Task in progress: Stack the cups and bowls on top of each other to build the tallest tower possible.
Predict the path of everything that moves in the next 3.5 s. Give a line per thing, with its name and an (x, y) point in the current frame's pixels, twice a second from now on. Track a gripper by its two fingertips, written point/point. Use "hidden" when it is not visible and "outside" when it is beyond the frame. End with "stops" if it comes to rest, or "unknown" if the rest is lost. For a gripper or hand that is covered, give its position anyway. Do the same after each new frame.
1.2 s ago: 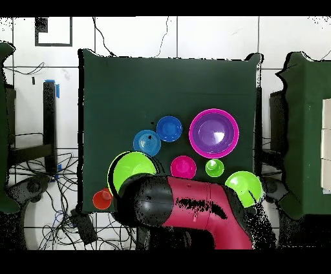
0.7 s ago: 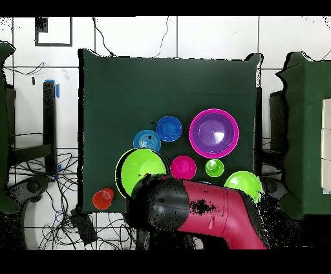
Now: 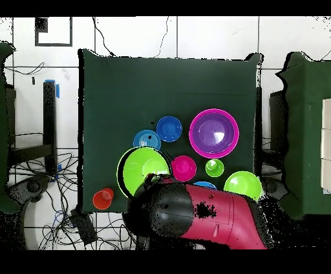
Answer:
large green bowl: (143, 174) (149, 172) (160, 168) (169, 158) (169, 154) (175, 155) (182, 154) (185, 153)
gripper: (170, 183)/(170, 183) (177, 182)/(177, 182) (188, 175)/(188, 175) (192, 164)/(192, 164) (192, 161)/(192, 161) (199, 162)/(199, 162) (206, 160)/(206, 160) (207, 159)/(207, 159)

